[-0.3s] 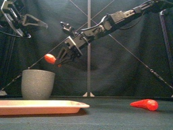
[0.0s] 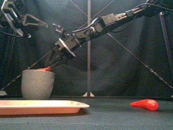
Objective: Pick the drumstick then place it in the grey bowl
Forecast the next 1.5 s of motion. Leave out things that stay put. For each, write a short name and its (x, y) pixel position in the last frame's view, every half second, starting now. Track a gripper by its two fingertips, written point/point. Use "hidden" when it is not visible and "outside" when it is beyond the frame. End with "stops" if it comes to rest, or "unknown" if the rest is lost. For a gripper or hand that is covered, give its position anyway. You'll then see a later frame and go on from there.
left gripper: (48, 26)/(47, 28) (47, 26)/(47, 28) (47, 28)/(46, 30) (47, 30)/(46, 31)
right gripper: (45, 67)/(48, 69) (55, 58)/(58, 61) (80, 46)/(82, 50) (95, 40)/(95, 44)

